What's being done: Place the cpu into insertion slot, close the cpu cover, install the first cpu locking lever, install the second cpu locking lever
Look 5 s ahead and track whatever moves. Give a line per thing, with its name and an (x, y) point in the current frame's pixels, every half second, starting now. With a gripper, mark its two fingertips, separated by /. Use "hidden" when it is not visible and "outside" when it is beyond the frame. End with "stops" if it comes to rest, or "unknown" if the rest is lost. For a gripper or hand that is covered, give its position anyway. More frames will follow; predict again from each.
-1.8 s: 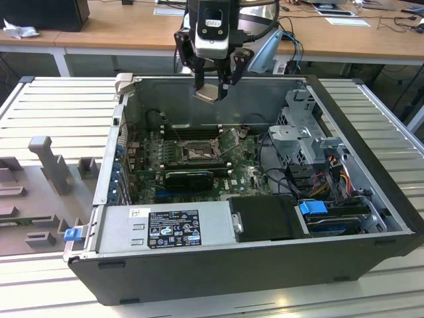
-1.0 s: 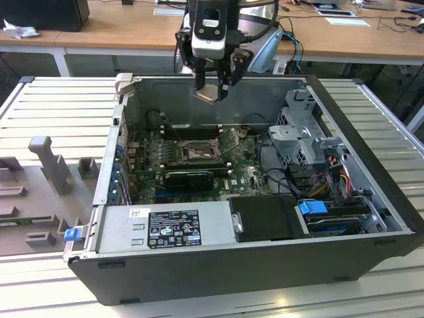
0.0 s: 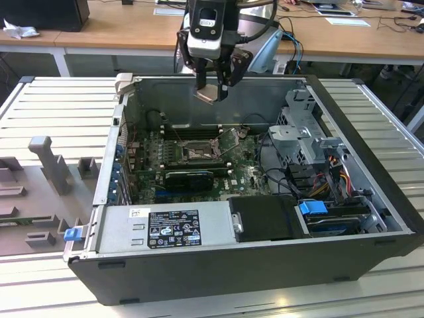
gripper: (221, 99)/(203, 90) (221, 100)/(203, 90) (221, 100)/(204, 90) (221, 101)/(205, 90) (221, 101)/(206, 90) (220, 103)/(207, 91) (220, 105)/(208, 93) (220, 107)/(207, 95) stops

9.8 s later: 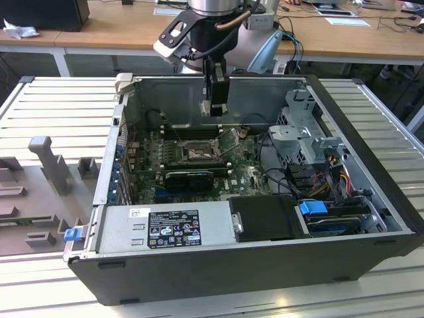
silver cpu chip: (214, 107) (214, 111) (213, 113) (213, 114) (213, 116) (212, 118) (212, 120) (212, 122) (211, 124) (211, 126) (211, 129)
gripper: (216, 116)/(212, 102) (215, 119)/(212, 105) (215, 121)/(212, 107) (215, 123)/(212, 109) (215, 124)/(212, 110) (214, 126)/(212, 112) (214, 128)/(212, 114) (213, 130)/(212, 116) (213, 131)/(211, 117) (213, 133)/(211, 119) (212, 138)/(210, 124)

